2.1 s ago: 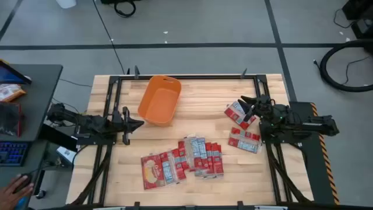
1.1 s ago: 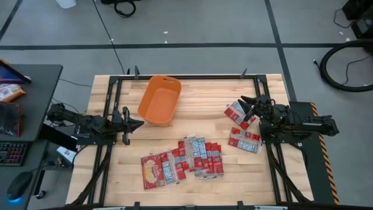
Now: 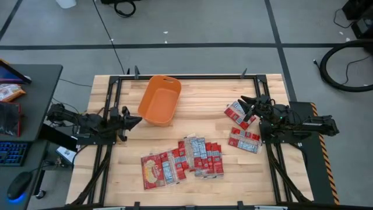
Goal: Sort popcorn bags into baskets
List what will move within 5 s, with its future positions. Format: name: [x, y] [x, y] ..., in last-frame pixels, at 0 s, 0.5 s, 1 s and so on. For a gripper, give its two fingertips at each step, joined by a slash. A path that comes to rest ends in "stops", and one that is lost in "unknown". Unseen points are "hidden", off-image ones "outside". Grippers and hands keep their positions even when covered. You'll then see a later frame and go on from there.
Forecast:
robot's left gripper: [142, 119]/[142, 119] [144, 140]/[143, 141] [168, 149]/[168, 150] [185, 147]/[185, 152] [189, 145]/[188, 150] [188, 137]/[189, 141] [193, 130]/[194, 135] [194, 132]/[194, 139] [192, 137]/[191, 145] [191, 139]/[191, 145] [191, 140]/[191, 142]

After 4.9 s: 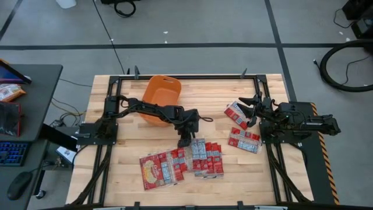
red popcorn bag: [196, 155] [194, 152] [191, 139] [190, 112] [175, 105] [167, 106] [161, 108] [154, 111] [157, 111] [162, 108] [163, 108]
robot's left gripper: [191, 140]/[191, 143] [192, 137]/[192, 138] [194, 127]/[194, 127] [189, 107]/[189, 107] [175, 96]/[175, 96] [166, 101]/[166, 101] [155, 100]/[155, 101] [152, 111]/[152, 112] [158, 106]/[158, 108] [162, 96]/[161, 104] [178, 119]/[179, 127]

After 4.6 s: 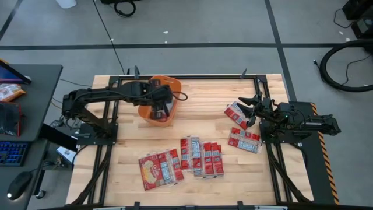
red popcorn bag: [191, 153] [191, 153] [191, 153] [191, 153] [191, 153] [191, 153] [191, 153] [190, 153] [189, 154] [187, 151] [178, 133]
robot's left gripper: [163, 96]/[164, 103] [179, 126]/[179, 134] [181, 151]/[181, 159] [189, 160]/[189, 168] [196, 166]/[196, 175] [199, 166]/[200, 177] [194, 162]/[194, 173] [192, 161]/[192, 170] [191, 166]/[191, 167] [193, 154]/[193, 154] [188, 126]/[188, 126]
robot's right gripper: [236, 103]/[238, 98] [236, 104]/[238, 98] [237, 102]/[238, 96] [232, 104]/[234, 99] [230, 108]/[232, 102] [230, 110]/[231, 104] [229, 112]/[230, 107] stops

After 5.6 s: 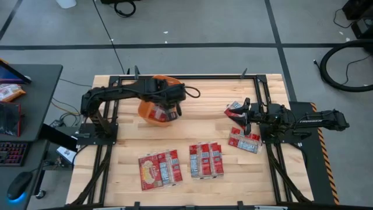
robot's left gripper: [171, 104]/[172, 105] [164, 112]/[164, 113] [163, 112]/[163, 112] [163, 106]/[162, 110] [168, 108]/[169, 114] [176, 116]/[177, 126] [178, 115]/[179, 125] [173, 117]/[173, 119] [170, 117]/[170, 118] [168, 115]/[168, 116] [166, 108]/[166, 108]

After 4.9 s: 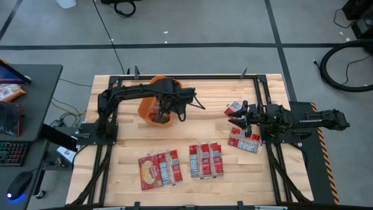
red popcorn bag: [200, 160] [200, 160] [200, 160] [200, 160] [200, 160] [200, 160] [200, 160] [199, 159] [197, 159] [190, 153] [183, 148]
robot's left gripper: [166, 110]/[166, 110] [165, 105]/[165, 105] [169, 98]/[168, 102] [191, 118]/[192, 122] [209, 157]/[209, 165] [210, 169]/[210, 181] [207, 172]/[208, 183] [202, 169]/[202, 179] [200, 170]/[200, 175] [198, 167]/[198, 168] [192, 148]/[192, 149]

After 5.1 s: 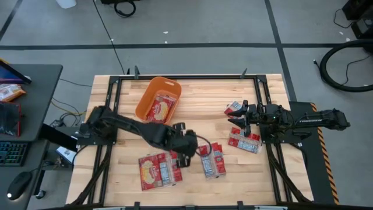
red popcorn bag: [182, 147] [180, 129] [168, 117] [159, 112] [159, 110] [160, 110] [160, 108] stops
robot's left gripper: [190, 146]/[190, 146] [187, 130]/[187, 131] [171, 113]/[171, 113] [158, 110]/[158, 111] [156, 118]/[156, 118] [162, 116]/[162, 116] [163, 107]/[163, 107] [165, 99]/[165, 99] [163, 89]/[163, 94] [180, 101]/[181, 106] [183, 119]/[183, 123]

